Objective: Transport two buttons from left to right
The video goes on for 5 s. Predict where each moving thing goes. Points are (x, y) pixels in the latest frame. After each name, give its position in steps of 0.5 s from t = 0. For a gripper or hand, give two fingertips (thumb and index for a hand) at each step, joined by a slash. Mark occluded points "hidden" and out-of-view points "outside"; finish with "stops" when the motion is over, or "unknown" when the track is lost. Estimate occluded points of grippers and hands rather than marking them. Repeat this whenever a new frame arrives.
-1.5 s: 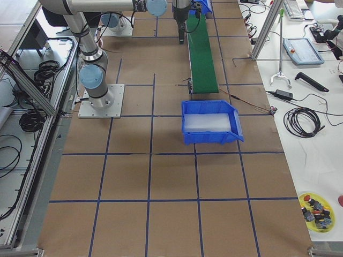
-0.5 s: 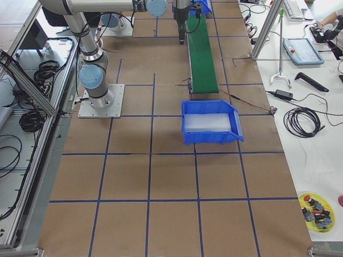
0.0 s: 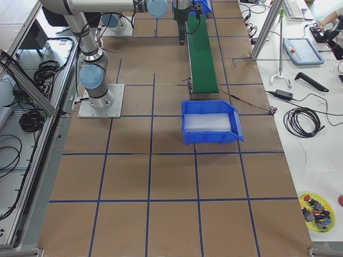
robot's left gripper: outside outside outside outside outside outside outside/(183, 3) (183, 1)/(183, 6) (183, 2)/(183, 7) (183, 5)/(183, 7) outside/(184, 0)

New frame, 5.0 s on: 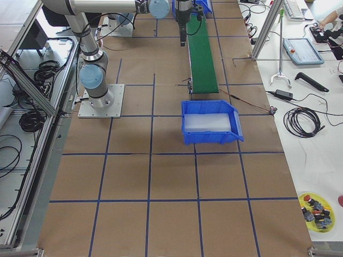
yellow-capped push button: hidden hidden hidden hidden (196, 16) (196, 18) (196, 21) (196, 23) (197, 25) (197, 26) (197, 28)
robot's left gripper: outside outside outside (200, 8)/(201, 10) (198, 16)/(199, 19) (198, 18)/(199, 21) (199, 17)/(200, 21) (200, 5)/(202, 11) outside outside outside

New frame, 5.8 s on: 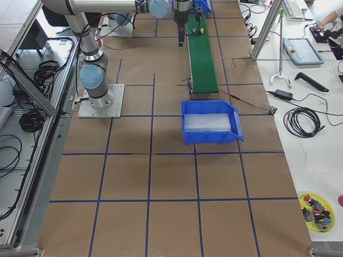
yellow-capped push button: (198, 32) (198, 34) (198, 36) (199, 38) (199, 40) (199, 42) (200, 44) (200, 46) (200, 49) (201, 51) (201, 53)
robot's left gripper: outside outside/(190, 1) outside/(190, 5) (190, 1)/(191, 7) (191, 3)/(192, 6) (193, 2)/(193, 4) outside outside (200, 2)/(200, 5) (197, 12)/(197, 15) (196, 14)/(196, 17)

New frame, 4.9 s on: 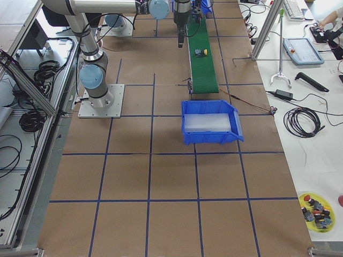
yellow-capped push button: (201, 53) (201, 55) (202, 57) (202, 60) (202, 62) (203, 65) (203, 67) (204, 70) (204, 72) (206, 69) (206, 84)
human hand: (322, 28)/(318, 28) (322, 28)/(318, 28) (322, 28)/(318, 28) (322, 28)/(318, 28) (322, 28)/(318, 28) (322, 27)/(318, 28) (317, 21)/(311, 20) (313, 15)/(304, 13) (314, 15)/(304, 13) (320, 11)/(315, 10) (324, 9)/(320, 9)
robot's left gripper: (196, 14)/(196, 17) (195, 15)/(195, 18) (196, 11)/(197, 16) outside/(198, 5) outside outside stops
robot's right gripper: (180, 37)/(180, 47) (187, 40)/(188, 50) (196, 40)/(197, 50) (205, 43)/(206, 54) (209, 54)/(210, 64) (208, 58)/(210, 68) (204, 59)/(205, 70) (200, 64)/(201, 74) (198, 71)/(198, 76) (200, 67)/(200, 72) (202, 83)/(202, 88)

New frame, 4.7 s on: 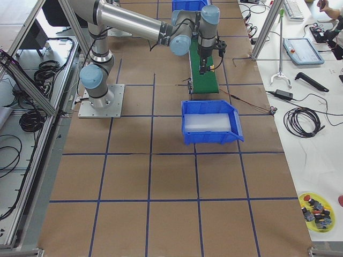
yellow-capped push button: (207, 68) (206, 98) (202, 109) (199, 120) (198, 124) stops
red-capped push button: hidden (198, 36) (199, 38) (199, 40) (199, 42) (199, 44) (199, 46) hidden (200, 51) (201, 52) (201, 54)
human hand: (324, 10)/(320, 9) (324, 9)/(319, 9) outside outside outside outside (312, 4)/(307, 3) (321, 28)/(317, 28) (320, 28)/(316, 28) stops
robot's right gripper: (202, 69)/(201, 74) (200, 98)/(200, 104) (197, 114)/(198, 121) (193, 120)/(194, 126) (193, 123)/(193, 128) (194, 118)/(195, 130) (201, 109)/(202, 122) (204, 95)/(206, 109) (207, 71)/(209, 83) (201, 52)/(201, 63) (198, 49)/(199, 61)

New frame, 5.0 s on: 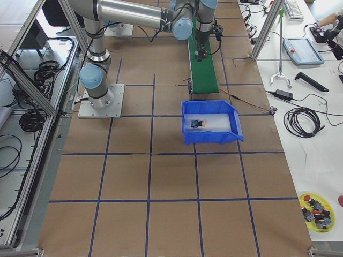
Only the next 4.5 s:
red-capped push button: (201, 55) (201, 57) (202, 59) (202, 61) (202, 63) (202, 65) (203, 67) (204, 69) (206, 68) (208, 67)
robot's right gripper: (198, 49)/(199, 61) (201, 52)/(202, 63) (203, 55)/(204, 66) (202, 57)/(204, 68) (202, 56)/(202, 66) (202, 58)/(202, 68) (203, 60)/(203, 71) (202, 65)/(202, 75) (200, 71)/(200, 76) (203, 69)/(203, 74)

